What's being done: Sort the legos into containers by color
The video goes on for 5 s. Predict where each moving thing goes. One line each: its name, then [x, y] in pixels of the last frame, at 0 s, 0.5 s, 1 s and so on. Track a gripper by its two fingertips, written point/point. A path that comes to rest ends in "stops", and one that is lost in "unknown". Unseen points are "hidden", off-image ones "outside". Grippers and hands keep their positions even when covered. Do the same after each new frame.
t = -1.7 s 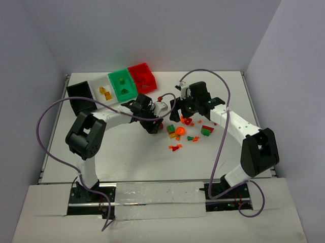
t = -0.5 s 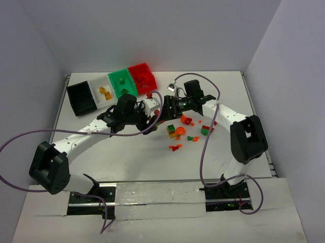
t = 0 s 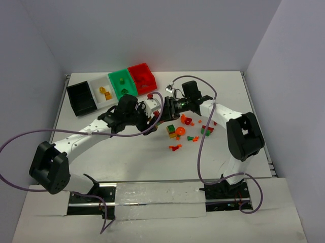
yellow lego brick: [153, 124] [147, 125] hidden hidden [104, 92] [105, 91] [107, 90] hidden hidden hidden hidden
small green lego brick: [158, 124] [158, 120] [161, 116] [164, 115] [165, 115] [161, 116] [156, 116] [154, 117] [154, 118] [154, 119] [153, 122]
long red lego brick: [159, 117] [161, 115] [164, 112] [167, 110] [168, 110] [163, 110] [159, 110] [156, 110] [156, 111] [155, 112] [155, 116]
robot's left gripper: [150, 119]/[157, 129] [149, 119]/[155, 129] [123, 114]/[131, 122] [95, 84]/[106, 89] [94, 82]/[105, 86] [96, 79]/[110, 83] [140, 107]/[144, 109] [150, 112]/[152, 114] [152, 116]/[153, 117] [152, 117]/[153, 118] [152, 120]/[152, 121]
robot's right gripper: [156, 121]/[159, 122] [156, 120]/[159, 121] [163, 114]/[166, 115] [165, 114]/[168, 115] [165, 114]/[168, 115] [164, 114]/[167, 114] [159, 112]/[160, 112] [154, 117]/[155, 116] [154, 117]/[155, 116] stops

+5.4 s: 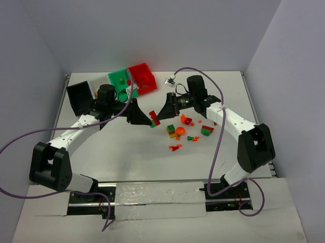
small green lego brick: [153, 124] [153, 124] [153, 124] [142, 125] hidden hidden [125, 86] hidden hidden hidden [125, 86]
long red lego brick: [155, 118] [155, 118] [155, 118] [162, 109] [164, 107] [164, 108] [161, 111] [155, 115] [155, 114] [146, 94] [137, 77]
robot's left gripper: [151, 122]/[152, 123] [151, 122]/[152, 123] [151, 121]/[152, 122] [140, 123]/[142, 124] [120, 82]/[125, 83] [115, 80]/[124, 81] [122, 86]/[133, 86] [144, 106]/[151, 105] [151, 112]/[154, 112] [145, 95]/[148, 95] [133, 73]/[136, 73]
robot's right gripper: [156, 118]/[157, 118] [155, 119]/[157, 117] [155, 118]/[156, 118] [162, 110]/[163, 109] [164, 107]/[166, 107] [166, 109]/[168, 109] [159, 114]/[163, 111] [155, 117]/[159, 113] [155, 116]/[159, 111] [156, 119]/[168, 108] [170, 110]/[183, 103]

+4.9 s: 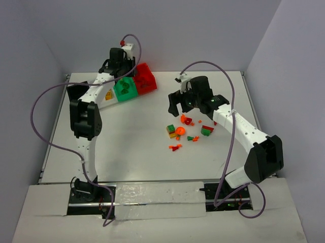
long red lego brick: [137, 75] [141, 82] stops
long yellow lego brick: [171, 133] [171, 133] [171, 133] [169, 131] [160, 124] [152, 117] [149, 124] [149, 125] [143, 122] [136, 118] [113, 98]
small red lego brick: [171, 131] [171, 131] [171, 131] [169, 129] [162, 122] [155, 115] [152, 122] [151, 124] [153, 123] [155, 122] [157, 120]
square green lego brick: [171, 129] [171, 129] [171, 129] [169, 127] [163, 120] [158, 114] [155, 120] [154, 121] [156, 121] [158, 120] [160, 117]
robot's left gripper: [133, 72]/[137, 72] [128, 70]/[139, 72] [118, 72]/[133, 74] [115, 88]/[130, 89] [117, 97]/[129, 98] [132, 114]/[135, 117] [144, 118]/[144, 123] [148, 119]/[147, 123] [147, 123]/[147, 125] [138, 119]/[140, 121] [97, 80]/[103, 81]
robot's right gripper: [169, 110]/[182, 103] [173, 111]/[185, 104] [167, 126]/[177, 120] [167, 130]/[174, 127] [164, 130]/[169, 127] [155, 114]/[157, 112] [152, 120]/[153, 118] [151, 121]/[152, 119] [152, 122]/[152, 120] [154, 120]/[155, 117] [156, 116]/[159, 114]

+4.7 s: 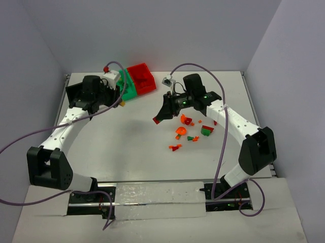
long yellow lego brick: [120, 101] [107, 95] [97, 91] [95, 90] [94, 89] [94, 89] [94, 89] [94, 89] hidden hidden hidden
small red lego brick: [156, 120] [157, 119] [157, 118] [154, 118] [152, 119] [153, 120] [152, 120] [149, 119] [140, 100] [136, 72] hidden
square green lego brick: [159, 118] [160, 117] [160, 116] [158, 116] [156, 117] [156, 118] [156, 118] [157, 116] [165, 108] [169, 108] [169, 107]
robot's left gripper: [117, 98]/[122, 100] [96, 81]/[102, 82] [94, 80]/[107, 80] [141, 109]/[145, 113] [150, 116]/[151, 121] [153, 118]/[153, 120] [152, 119]/[152, 121] [151, 120]/[152, 121] [137, 103]/[140, 105] [133, 69]/[138, 70] [129, 69]/[140, 72]
robot's right gripper: [156, 118]/[158, 116] [157, 116]/[159, 114] [157, 116]/[160, 114] [153, 116]/[154, 114] [151, 117]/[152, 115] [151, 117]/[152, 116] [152, 118]/[154, 116] [153, 118]/[154, 117] [165, 108]/[167, 107] [167, 107]/[170, 106] [168, 107]/[171, 106]

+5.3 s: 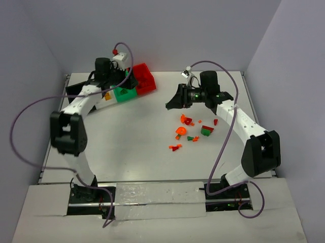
square green lego brick: [168, 106] [160, 110] [156, 112] [156, 112] hidden hidden [122, 84] [122, 85] [122, 87] hidden hidden
robot's left gripper: [129, 79]/[139, 82] [144, 93]/[150, 104] [150, 105]/[154, 118] [154, 106]/[158, 117] [157, 108]/[159, 114] [123, 93]/[128, 95] [117, 78]/[123, 80] [113, 77]/[123, 80] [119, 80]/[128, 84] [126, 95]/[133, 99] [128, 98]/[135, 102]
robot's right gripper: [166, 106]/[169, 106] [155, 109]/[156, 112] [153, 111]/[154, 114] [153, 110]/[153, 112] [152, 108]/[153, 112] [168, 95]/[174, 101] [179, 99]/[191, 98] [200, 119]/[209, 113] [209, 131]/[215, 122] [205, 134]/[210, 122] [204, 134]/[209, 126]

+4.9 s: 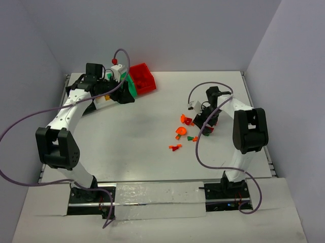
curved red lego brick: [208, 129] hidden hidden hidden hidden hidden hidden [157, 119] [159, 122] [159, 121] [159, 118]
wide green lego brick: [206, 132] [192, 118] [165, 116] [157, 113] hidden hidden [154, 118] [153, 122] [155, 126] [155, 125] [152, 122]
robot's left gripper: [127, 96]/[135, 100] [128, 104]/[136, 105] [147, 107]/[155, 107] [153, 110]/[160, 110] [157, 112]/[163, 111] [160, 115]/[163, 115] [155, 116]/[157, 116] [152, 117]/[153, 119] [156, 120]/[156, 123] [156, 120]/[156, 124] [156, 124]/[156, 126]
robot's right gripper: [204, 134]/[209, 124] [202, 130]/[205, 123] [163, 121]/[166, 113] [156, 117]/[160, 110] [157, 119]/[162, 111] [158, 120]/[163, 111] [155, 122]/[164, 108] [162, 125]/[166, 115] [160, 127]/[161, 121] [159, 126]/[160, 123] [158, 124]/[159, 121]

